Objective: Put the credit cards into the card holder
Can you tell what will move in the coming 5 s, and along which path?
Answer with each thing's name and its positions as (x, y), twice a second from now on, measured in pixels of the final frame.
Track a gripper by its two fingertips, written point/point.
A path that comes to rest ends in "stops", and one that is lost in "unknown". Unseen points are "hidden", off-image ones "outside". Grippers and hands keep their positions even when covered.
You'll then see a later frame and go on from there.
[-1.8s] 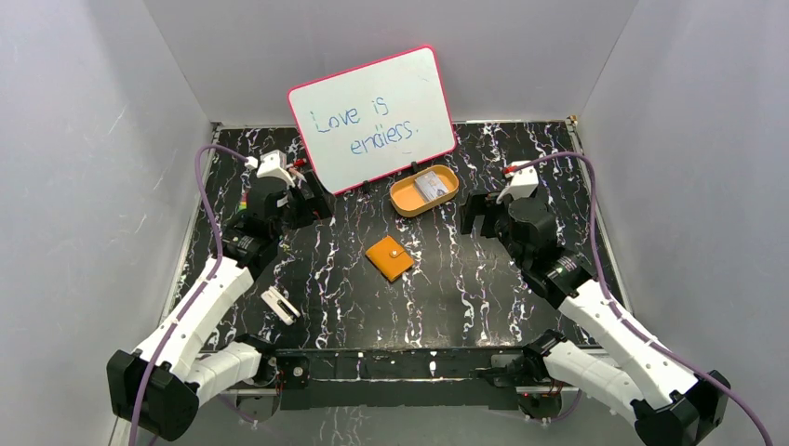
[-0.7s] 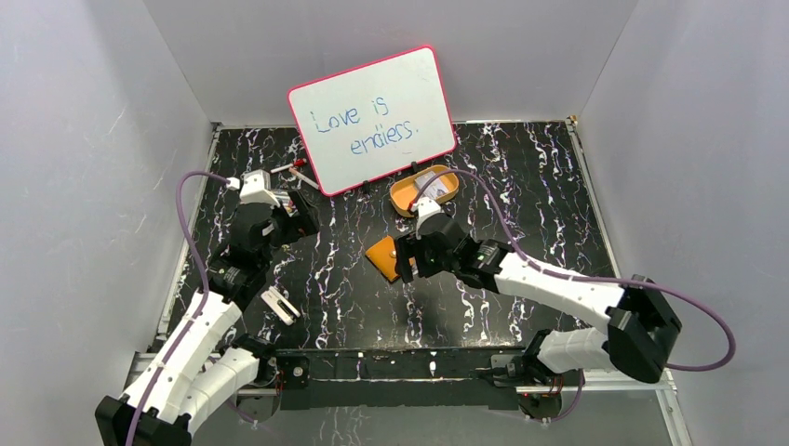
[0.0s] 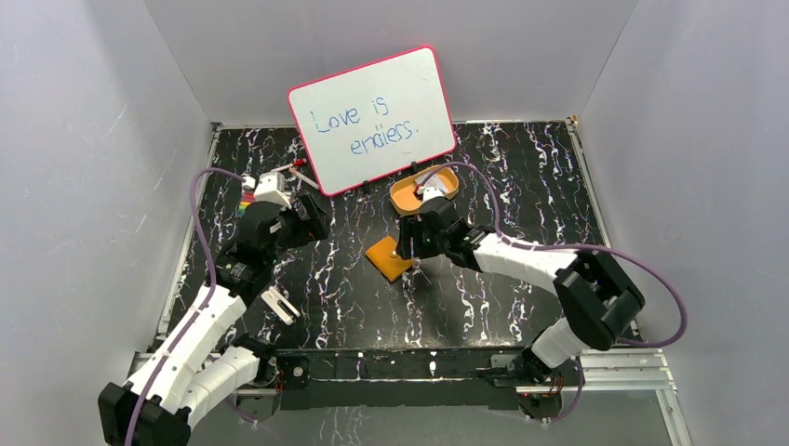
robot's left gripper: (299, 222)/(330, 215) (317, 235)/(344, 227) (333, 251)/(356, 241) (341, 251)/(358, 243) (364, 242)/(367, 240) (377, 253)/(378, 252) stops
robot's right gripper: (397, 250)/(417, 247) (397, 251)/(412, 249) (391, 273)/(402, 271) (396, 256)/(410, 252) (386, 256)/(397, 253) (384, 260)/(394, 256) (388, 259)/(394, 256) (390, 258)/(393, 257) (388, 265)/(400, 260) (389, 264)/(402, 257) (387, 260)/(401, 253)

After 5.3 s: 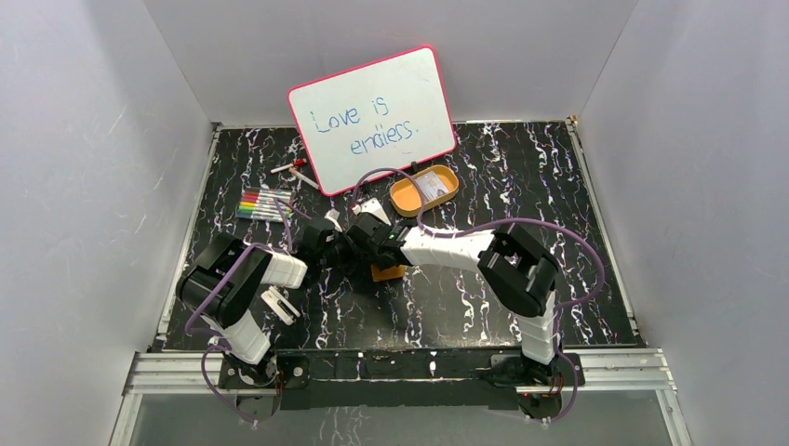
orange card holder: (387, 261) (388, 261) (388, 261) (388, 261) (389, 261) (387, 257) (380, 268) (412, 274) (421, 277) (395, 271) (396, 271)
robot's left gripper: (380, 259)/(380, 258) (380, 258)/(381, 257) (380, 259)/(380, 258) (380, 259)/(380, 258) (382, 260)/(384, 258) (360, 255)/(376, 243) (344, 259)/(360, 251) (353, 263)/(366, 257) (361, 256)/(377, 248) (374, 263)/(392, 256) (367, 265)/(387, 257)
robot's right gripper: (387, 259)/(397, 254) (390, 256)/(394, 254) (392, 255)/(394, 254) (397, 254)/(398, 253) (414, 255)/(414, 255) (399, 249)/(399, 249) (401, 255)/(401, 255) (443, 271)/(443, 271) (446, 274)/(446, 274) (419, 257)/(419, 257) (430, 262)/(430, 262)

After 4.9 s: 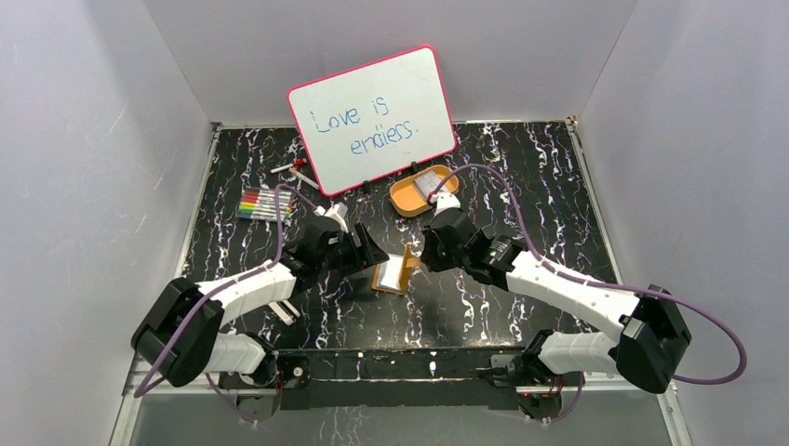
orange card holder: (393, 271) (407, 273) (411, 274) (412, 274) (413, 273) (407, 273) (406, 276) (403, 277) stops
robot's left gripper: (369, 265)/(388, 257) (367, 272)/(386, 265) (382, 268)/(394, 264) (391, 266)/(395, 265) (395, 264)/(396, 264) (386, 262)/(388, 261) (385, 266)/(386, 265) (375, 271)/(376, 270) stops
robot's right gripper: (423, 257)/(423, 257) (452, 280)/(452, 280) (452, 278)/(452, 278) (452, 276)/(452, 276) (453, 279)/(453, 279) (428, 262)/(450, 259) (404, 253)/(423, 251) (410, 266)/(425, 267) (410, 263)/(419, 263) (411, 265)/(417, 265) (403, 267)/(409, 267)

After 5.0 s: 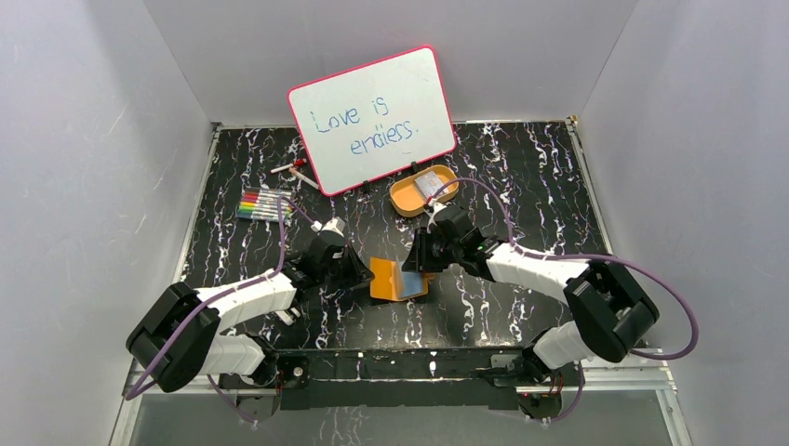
robot's left gripper: (372, 275)/(373, 275) (370, 276)/(371, 275) (356, 269)/(365, 265) (378, 267)/(381, 265) (374, 276)/(375, 275) (371, 279)/(373, 279) (371, 282)/(373, 281) (359, 288)/(360, 287) (385, 256)/(386, 256) (388, 273)/(389, 273) (377, 278)/(378, 277)
robot's right gripper: (402, 268)/(409, 268) (387, 277)/(392, 277) (383, 280)/(389, 279) (378, 279)/(384, 278) (379, 280)/(385, 279) (398, 282)/(410, 281) (409, 277)/(420, 276) (395, 265)/(405, 261) (395, 264)/(406, 261) (397, 264)/(407, 262) (411, 272)/(422, 269)

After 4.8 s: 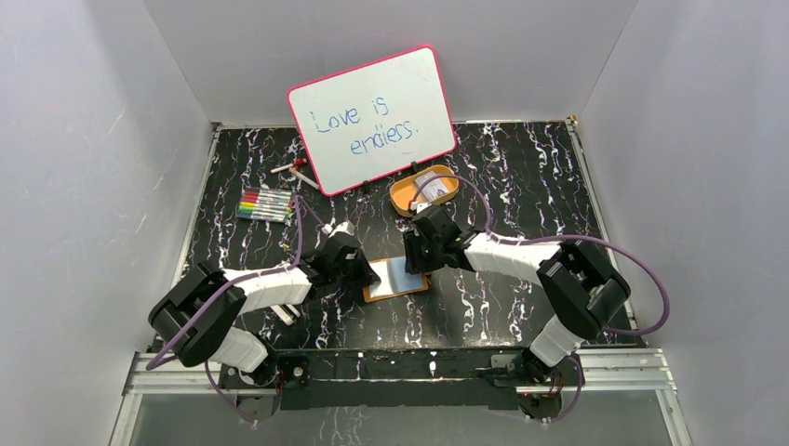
robot's right gripper: (407, 269)/(418, 267) (415, 273)/(427, 271) (413, 257)/(428, 254) (430, 209)/(445, 209) (430, 173)/(448, 172) (427, 177)/(446, 175) (433, 181)/(447, 181) (437, 181)/(441, 181) (442, 178)/(443, 178) stops

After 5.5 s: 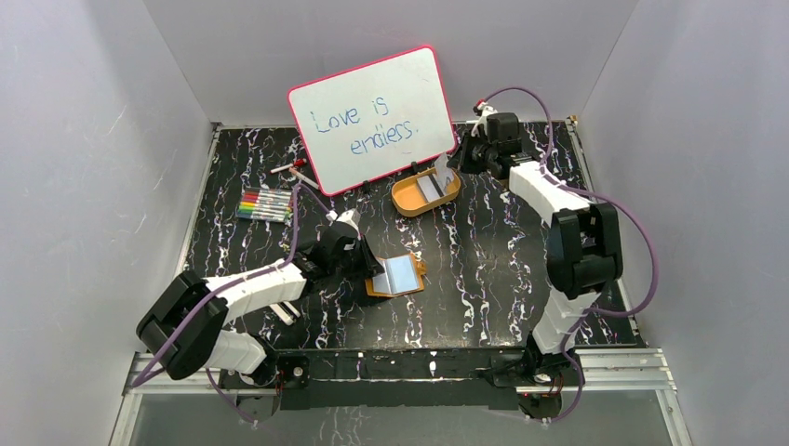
silver credit card: (444, 172) (444, 181) (434, 207) (421, 215) (412, 221) (411, 223) (411, 223) (438, 220) (464, 216) (472, 214) (472, 214)
robot's left gripper: (382, 270)/(384, 269) (379, 255)/(392, 252) (378, 228)/(395, 223) (401, 227)/(412, 227) (410, 221)/(412, 221) (411, 222)/(411, 222) (412, 225)/(413, 225) (389, 246)/(409, 247) (408, 279)/(434, 290) (395, 276)/(419, 291) (394, 273)/(410, 283)
robot's right gripper: (449, 164)/(449, 164) (451, 172)/(451, 172) (444, 202)/(444, 202) (430, 207)/(430, 207) (420, 211)/(420, 211) (420, 219)/(421, 219) (421, 223)/(421, 223) (449, 213)/(449, 213) (472, 220)/(472, 220) (478, 218)/(478, 218) (478, 218)/(478, 218)

